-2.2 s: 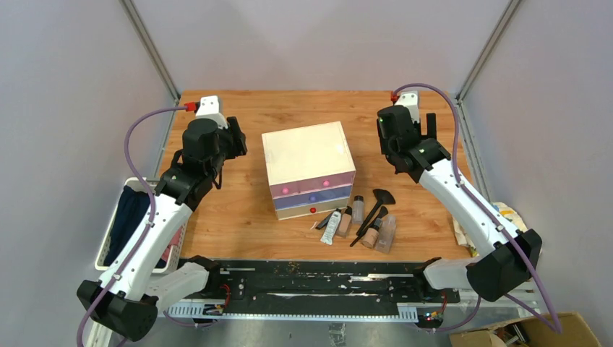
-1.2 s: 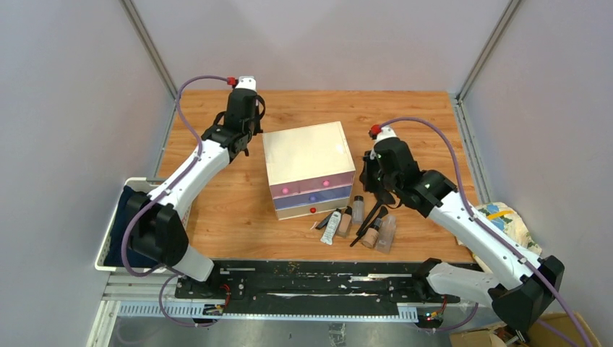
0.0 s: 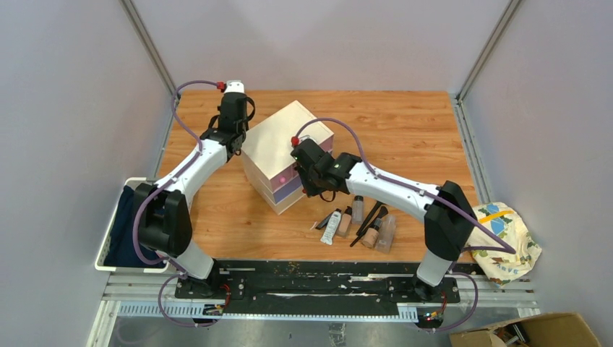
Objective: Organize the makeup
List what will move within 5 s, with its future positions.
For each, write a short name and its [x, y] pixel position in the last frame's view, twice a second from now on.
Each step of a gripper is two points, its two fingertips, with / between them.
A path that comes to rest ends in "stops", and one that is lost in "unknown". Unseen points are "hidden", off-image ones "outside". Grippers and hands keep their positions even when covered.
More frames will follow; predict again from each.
cream drawer organizer: [286, 156] [278, 152] [272, 145] [272, 143] [271, 142] stops
wide pink drawer: [305, 147] [295, 140] [288, 132] [285, 131] [283, 129] [283, 129] [283, 129] [281, 128] [280, 127] stops
robot's left gripper: [238, 122]/[238, 122] [224, 121]/[224, 121] [219, 110]/[219, 110] [215, 100]/[215, 100] [240, 112]/[241, 112] [247, 109]/[248, 109] stops
robot's right gripper: [308, 190]/[308, 190] [304, 184]/[304, 184] [300, 175]/[300, 175] [303, 170]/[303, 170] [326, 168]/[337, 167] [307, 150]/[313, 151] [297, 146]/[299, 148] [293, 136]/[295, 138] [290, 134]/[291, 136] stops

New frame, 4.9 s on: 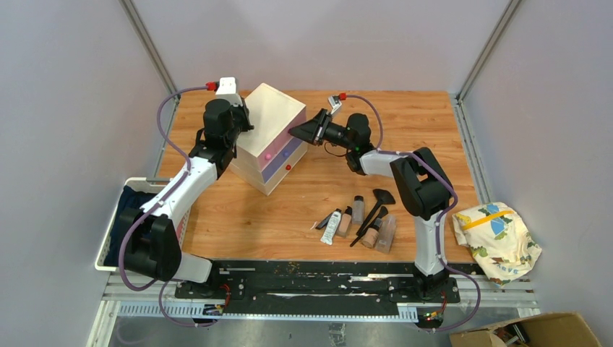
robot's left gripper: [248, 109]/[248, 109] [248, 109]/[248, 109] [250, 110]/[250, 110] [266, 109]/[266, 109] [276, 102]/[276, 102] stops
robot's right gripper: [289, 130]/[291, 132] [290, 130]/[290, 131] [297, 136]/[297, 137] [297, 136]/[298, 137] [299, 137]/[300, 137] [308, 137]/[308, 137] [304, 142]/[306, 144] [302, 135]/[304, 137] stops

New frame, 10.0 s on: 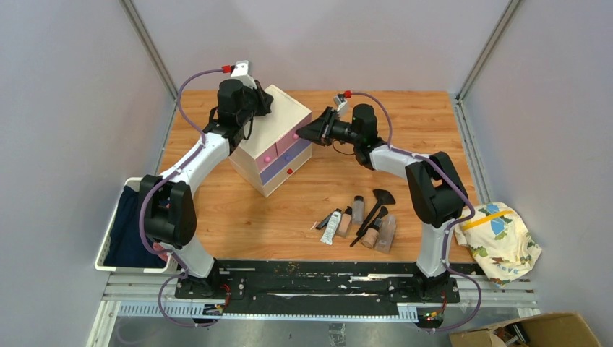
wide pink drawer: [283, 127] [283, 127] [283, 127] [283, 127] [283, 127] [283, 127] [285, 127] [289, 127] [291, 127] [303, 130] [312, 133]
robot's right gripper: [297, 132]/[298, 135] [288, 140]/[290, 143] [289, 140]/[291, 143] [293, 134]/[296, 137] [293, 134]/[295, 135] [295, 133]/[296, 135] [297, 134]/[299, 136] [305, 131]/[306, 132] [306, 132]/[307, 134] [318, 135]/[319, 137] [326, 140]/[328, 142]

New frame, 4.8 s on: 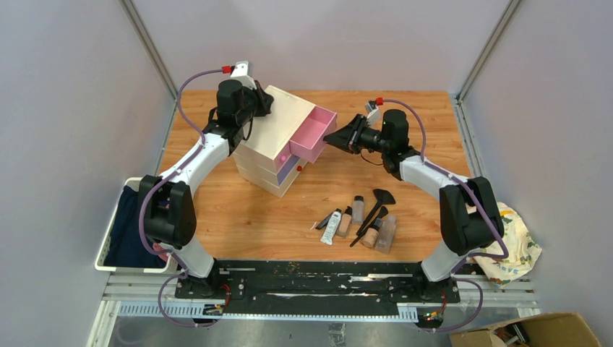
black fan brush: [376, 208] [376, 208] [376, 208] [376, 208] [376, 208] [376, 208] [371, 207] [366, 204] [366, 193] [366, 183] [366, 183]
round beige foundation bottle: [372, 234] [372, 234] [372, 234] [372, 234] [372, 234] [372, 234] [372, 235] [387, 241] [398, 244] [408, 247] [411, 249]
clear plastic bottle: [386, 234] [386, 234] [386, 234] [386, 234] [386, 234] [386, 234] [387, 235] [403, 240] [414, 243] [423, 246] [427, 248]
robot's right gripper: [326, 138]/[327, 140] [327, 142]/[332, 148] [338, 152]/[346, 156] [369, 189]/[379, 191] [377, 205]/[384, 207] [369, 210]/[375, 211] [365, 214]/[370, 215] [365, 213]/[367, 214] [362, 190]/[365, 190] stops

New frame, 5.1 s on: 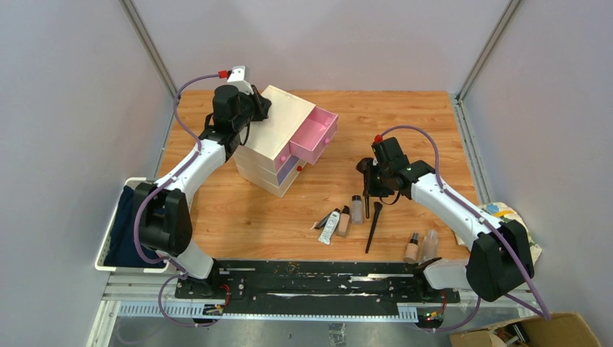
black fan brush: [366, 183] [367, 187] [367, 196] stops
round beige foundation bottle: [412, 249] [411, 249] [410, 249] [411, 249] [411, 249] [411, 249] [410, 249] [407, 248] [405, 247] [400, 244] [393, 238]
robot's left gripper: [270, 103]/[270, 103] [270, 103]/[270, 103] [270, 103]/[270, 103] [273, 107]/[273, 107] [278, 109]/[278, 109] stops
robot's right gripper: [366, 193]/[368, 193] [367, 195]/[370, 195] [369, 192]/[382, 193] [405, 216]/[417, 219] [402, 254]/[415, 260] [402, 250]/[417, 258] [406, 252]/[420, 259] [401, 250]/[412, 255] [400, 250]/[411, 255] [398, 252]/[409, 255] [379, 232]/[389, 235]

